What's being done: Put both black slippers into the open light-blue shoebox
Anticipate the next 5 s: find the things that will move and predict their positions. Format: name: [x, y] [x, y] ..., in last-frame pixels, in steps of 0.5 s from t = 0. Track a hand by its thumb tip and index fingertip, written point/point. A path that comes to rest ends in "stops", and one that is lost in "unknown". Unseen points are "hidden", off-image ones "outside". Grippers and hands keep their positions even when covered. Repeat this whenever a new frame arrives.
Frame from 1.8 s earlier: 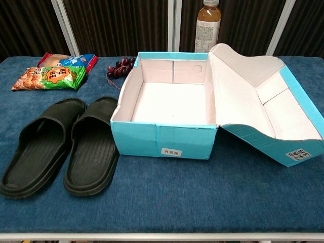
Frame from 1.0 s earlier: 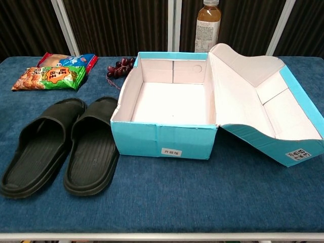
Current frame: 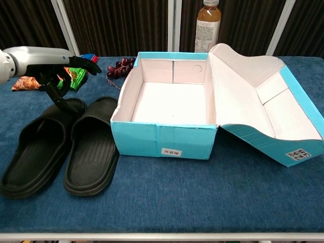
black slipper: [94, 146] [94, 146] [91, 139] [84, 123] [84, 66] [140, 23] [178, 50] [189, 75] [193, 85] stops
left robot hand: [75, 113]/[100, 72] [92, 128]/[113, 92] [91, 122]/[107, 94] [84, 105]/[96, 84] [77, 50]/[89, 31] [133, 15]/[143, 3] [170, 41]/[173, 21] [181, 66]/[182, 45] [186, 80]/[184, 54] [186, 85]/[184, 46] [180, 88]/[189, 43]

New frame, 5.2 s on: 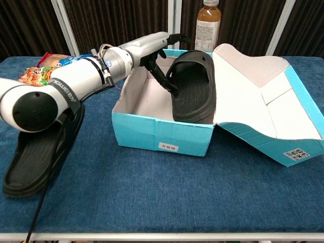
black slipper: [193, 87] [195, 91] [197, 96] [197, 97] [197, 97] [196, 97] [193, 98] stops
light-blue shoebox: [214, 103] [215, 105] [218, 107] stops
left robot hand: [177, 90]/[191, 43] [157, 96]/[179, 60] [154, 106]/[176, 77] [158, 95]/[182, 66] [171, 94]/[200, 68] [191, 124]/[226, 105] [191, 128]/[223, 110] [178, 123]/[207, 105] [138, 105]/[163, 85] [53, 90]/[73, 63] [28, 134]/[50, 97]

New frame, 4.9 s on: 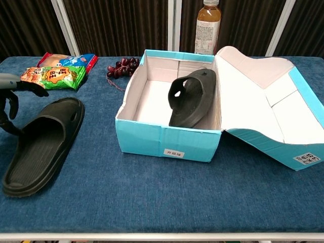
black slipper: [192, 99] [192, 99] [192, 99] [192, 99] [192, 99] [192, 99] [192, 100] [190, 101] [185, 98] stops
black slipper: [43, 148] [43, 148] [48, 112] [107, 35] [142, 60] [164, 75] [162, 82] [161, 87] [148, 90] [145, 90] [145, 91]
light-blue shoebox: [218, 107] [218, 107] [218, 107] [218, 107] [218, 107] [218, 107] [217, 107] [216, 108] [211, 107] stops
left robot hand: [24, 134]/[48, 95] [41, 134]/[59, 103] [33, 90]/[49, 68] [99, 19]/[104, 0] [134, 43]/[138, 22] [155, 58]/[159, 36] [153, 68]/[156, 46] [148, 83]/[154, 57] [131, 77]/[147, 36] [139, 69]/[155, 47] [144, 76]/[156, 60]

